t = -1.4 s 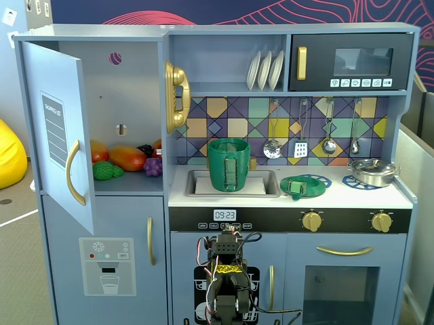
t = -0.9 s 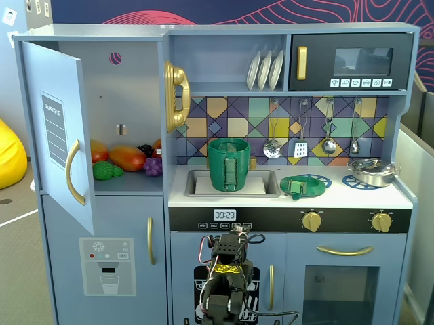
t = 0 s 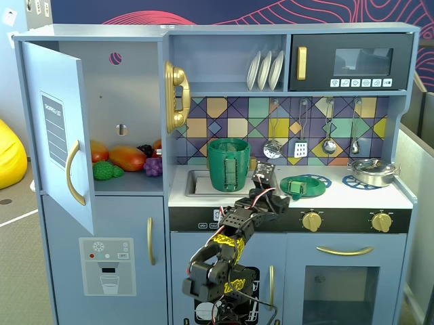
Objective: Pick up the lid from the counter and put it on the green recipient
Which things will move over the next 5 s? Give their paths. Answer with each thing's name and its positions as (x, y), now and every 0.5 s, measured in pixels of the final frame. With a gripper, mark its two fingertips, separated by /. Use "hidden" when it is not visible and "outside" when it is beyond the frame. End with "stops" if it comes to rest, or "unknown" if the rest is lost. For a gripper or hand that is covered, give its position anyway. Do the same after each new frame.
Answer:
green plastic lid: (302, 186) (302, 186) (302, 186) (302, 182) (300, 163) (285, 146) (249, 133) (228, 129) (228, 136) (230, 144) (230, 144)
black robot gripper: (274, 200)/(283, 202) (286, 189)/(301, 191) (291, 186)/(306, 189) (294, 182)/(305, 184) (292, 163)/(303, 165) (277, 147)/(288, 148) (243, 136)/(255, 136) (223, 132)/(235, 132) (223, 137)/(236, 137) (227, 144)/(239, 144) (227, 144)/(239, 144)

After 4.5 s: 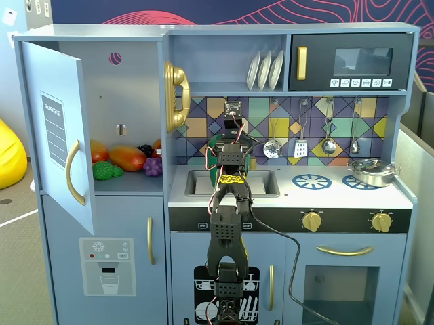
black robot gripper: (227, 144)/(239, 144) (227, 144)/(239, 144) (227, 144)/(239, 144) (225, 144)/(237, 144) (225, 144)/(238, 144) (222, 143)/(241, 144) (215, 144)/(235, 145) (222, 183)/(237, 182) (229, 234)/(236, 234) (229, 240)/(235, 240) (229, 246)/(234, 246)

